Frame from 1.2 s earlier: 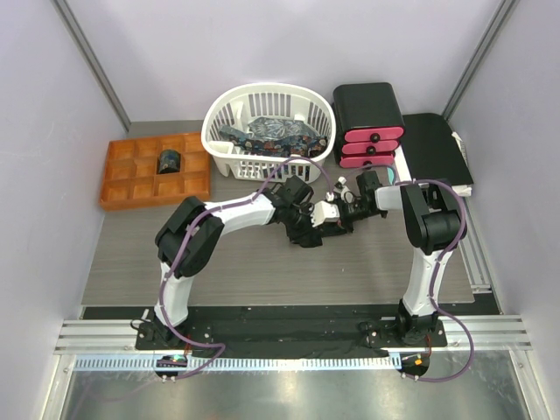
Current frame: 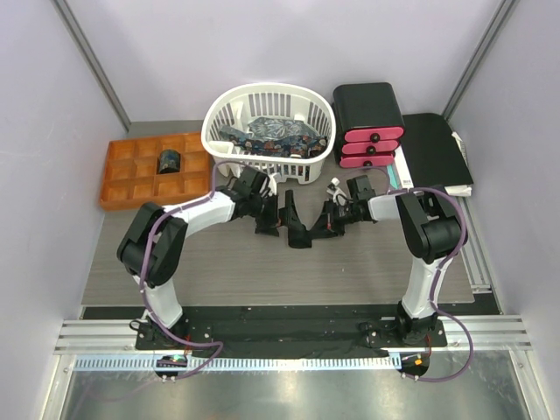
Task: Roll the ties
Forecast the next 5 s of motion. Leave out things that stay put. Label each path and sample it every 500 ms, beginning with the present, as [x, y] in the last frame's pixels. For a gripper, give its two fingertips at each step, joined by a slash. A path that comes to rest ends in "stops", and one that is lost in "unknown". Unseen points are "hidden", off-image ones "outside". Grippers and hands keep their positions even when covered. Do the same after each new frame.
rolled black tie: [299, 237] [295, 236] [295, 236] [292, 237] [290, 237] [252, 220] [202, 182] [173, 150] [185, 154] [193, 160] [193, 161]
robot's left gripper: [280, 234]/[303, 228] [286, 239]/[304, 231] [289, 239]/[302, 232] [291, 238]/[298, 234] [285, 238]/[293, 235] [257, 237]/[265, 236] [180, 172]/[190, 172] [171, 150]/[181, 150] [187, 153]/[196, 151] [190, 168]/[198, 166] [187, 166]/[200, 164]
robot's right gripper: [309, 237]/[309, 237] [304, 236]/[304, 236] [304, 235]/[304, 235] [303, 234]/[303, 234] [298, 230]/[305, 235] [301, 213]/[314, 225] [306, 210]/[319, 222] stops

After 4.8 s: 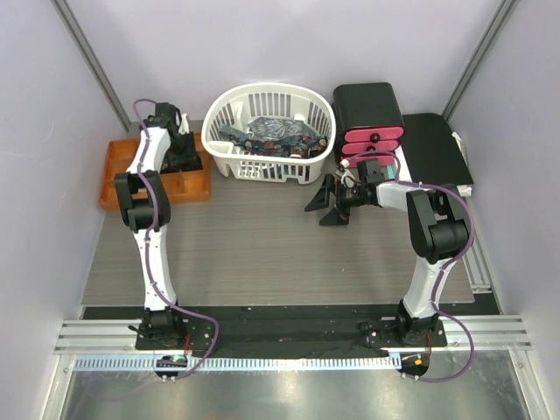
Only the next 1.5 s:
robot's left gripper: [189, 167]/[198, 166] [186, 165]/[202, 163] [177, 154]/[200, 152] [153, 132]/[185, 132]
robot's right gripper: [306, 210]/[320, 222] [306, 210]/[320, 222] [306, 210]/[320, 222] [318, 196]/[332, 207]

